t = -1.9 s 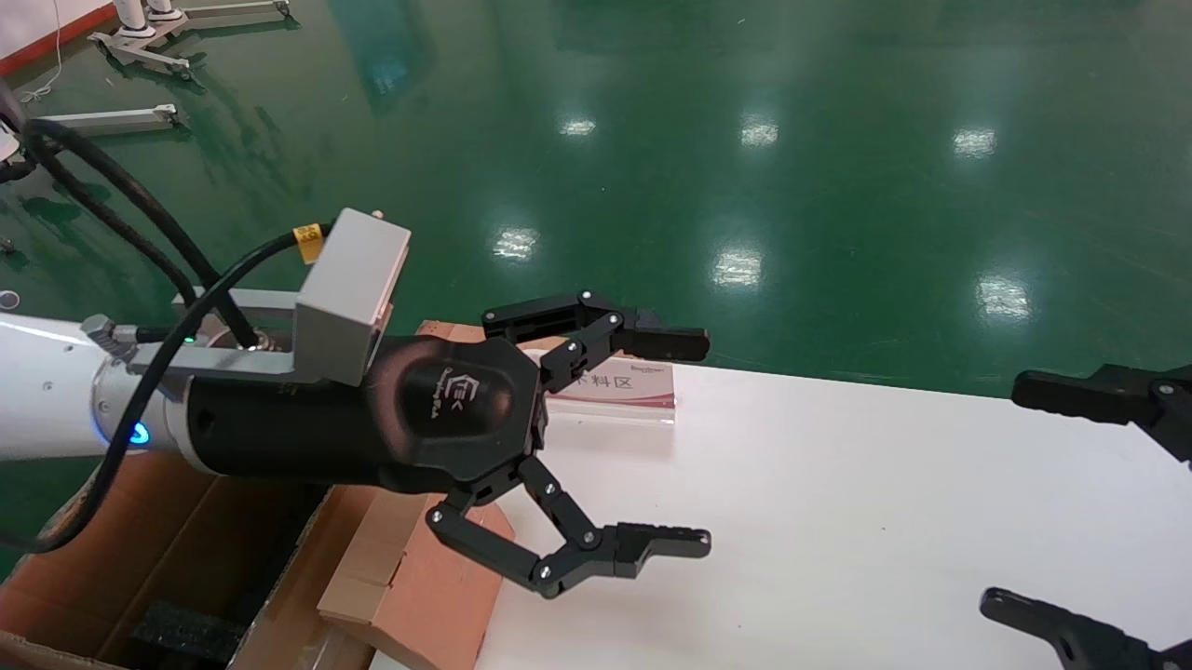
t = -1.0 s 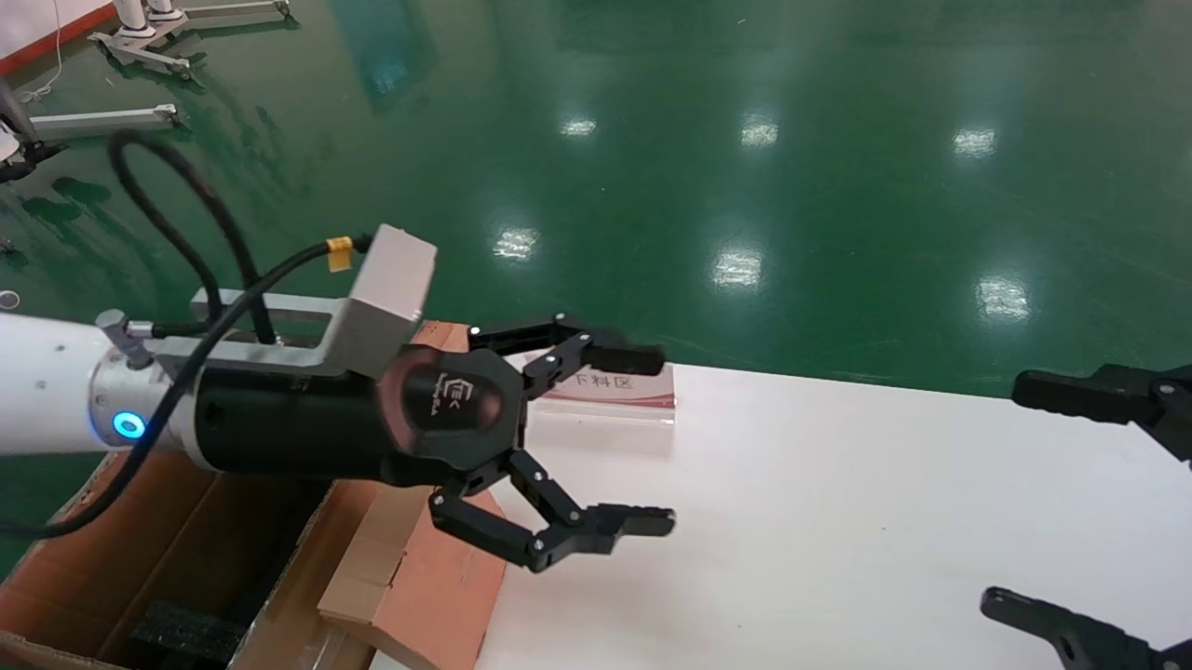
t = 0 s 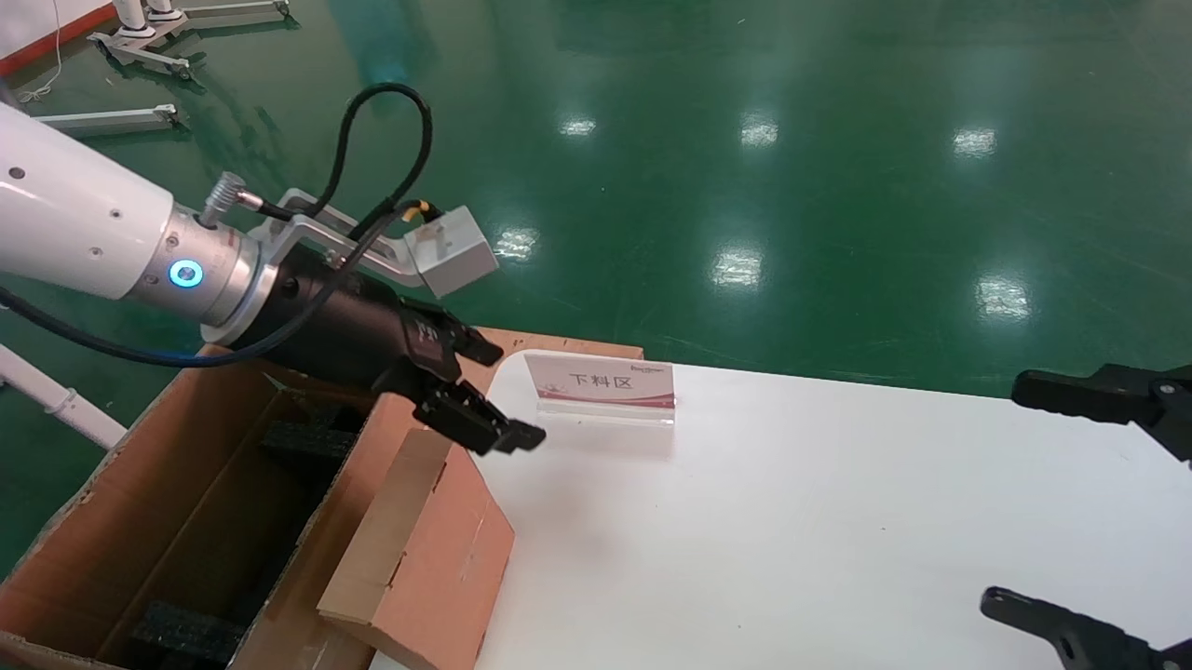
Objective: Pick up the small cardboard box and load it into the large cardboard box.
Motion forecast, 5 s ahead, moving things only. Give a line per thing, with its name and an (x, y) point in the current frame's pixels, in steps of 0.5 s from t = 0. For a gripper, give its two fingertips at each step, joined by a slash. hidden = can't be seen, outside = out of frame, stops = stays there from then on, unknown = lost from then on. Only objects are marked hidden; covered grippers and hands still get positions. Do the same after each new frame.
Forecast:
small cardboard box: (421, 551) (421, 551) (421, 551) (419, 551) (418, 551) (417, 551) (417, 551) (417, 551) (419, 543) (422, 533) (436, 437)
robot's left gripper: (538, 414)/(510, 343) (501, 440)/(469, 374) (458, 483)/(421, 421) (440, 523)/(402, 459) (442, 524)/(403, 463) (445, 528)/(406, 469) (448, 535)/(409, 476) (446, 533)/(409, 477) (444, 527)/(416, 485) (444, 512)/(431, 493) (463, 409)/(454, 398)
robot's right gripper: outside/(1184, 451) outside/(1184, 451) outside/(1184, 451) outside/(1184, 451) outside/(1184, 451) outside/(1184, 451) outside/(1185, 451) outside/(1176, 454) (1139, 632)/(1144, 475) (1114, 571)/(1117, 513) (1112, 547)/(1112, 533)

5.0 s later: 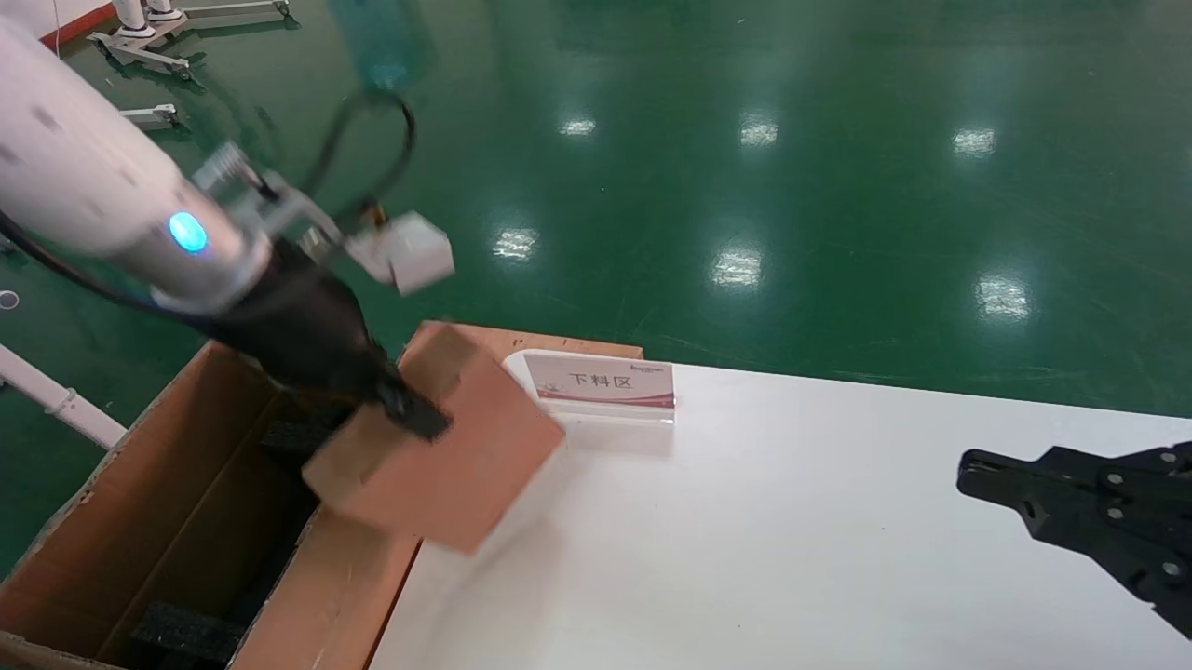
small cardboard box: (436, 437) (365, 225) (212, 251) (141, 392) (124, 452) (128, 481) (137, 485) (145, 490) (140, 492) (135, 497) (130, 510)
robot's left gripper: (463, 409)/(454, 398) (387, 211)/(376, 200) (261, 217)/(249, 207) (175, 344)/(163, 336) (157, 406)/(146, 400) (166, 441)/(157, 436) (161, 453)/(154, 449) (158, 444)/(151, 440) (149, 433)/(142, 430) (136, 451)/(130, 448) (135, 467)/(128, 464)
robot's right gripper: (1112, 547)/(1112, 533) (1112, 545)/(1112, 534) (1112, 546)/(1112, 534) (1112, 558)/(1114, 523) (1126, 606)/(1131, 489) (1165, 668)/(1167, 459) outside/(1184, 451) stops

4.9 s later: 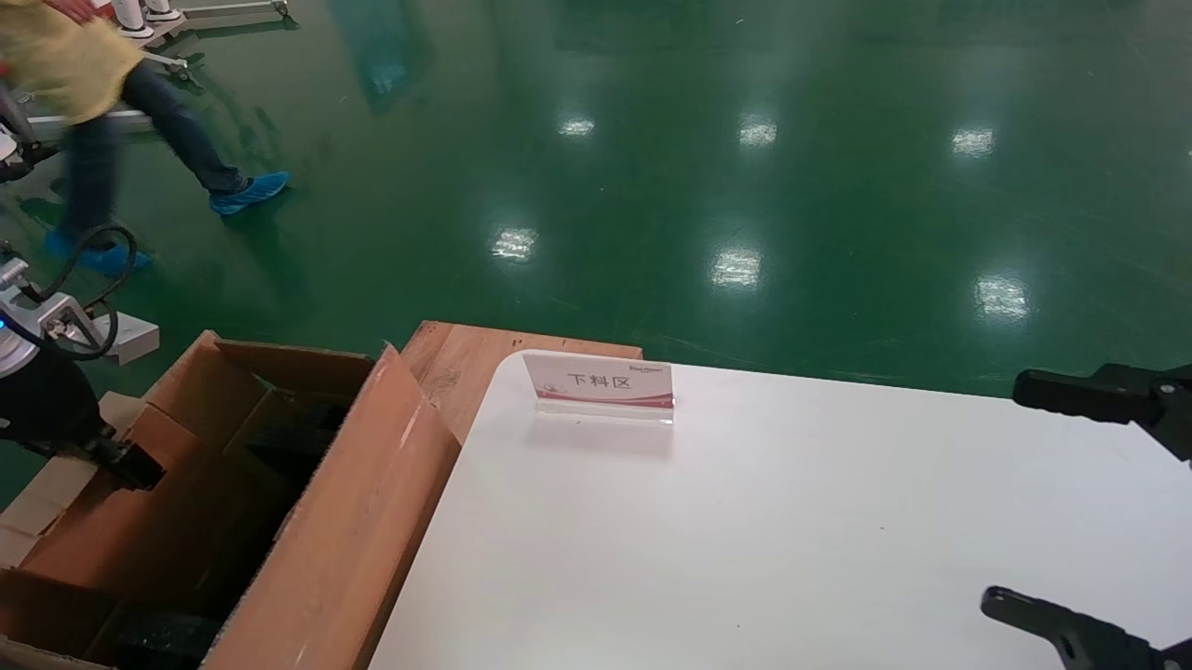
small cardboard box: (128, 510) (135, 511) (142, 519) (233, 530) (255, 532) stops
robot's left gripper: (135, 466)/(128, 463) (136, 467)/(128, 464) (141, 471)/(118, 460) (165, 464)/(117, 441) (290, 373)/(244, 340) (397, 355)/(364, 312) (527, 418)/(505, 364) (659, 492)/(646, 411) (733, 524)/(725, 404) (711, 513)/(705, 352) (676, 503)/(670, 328)

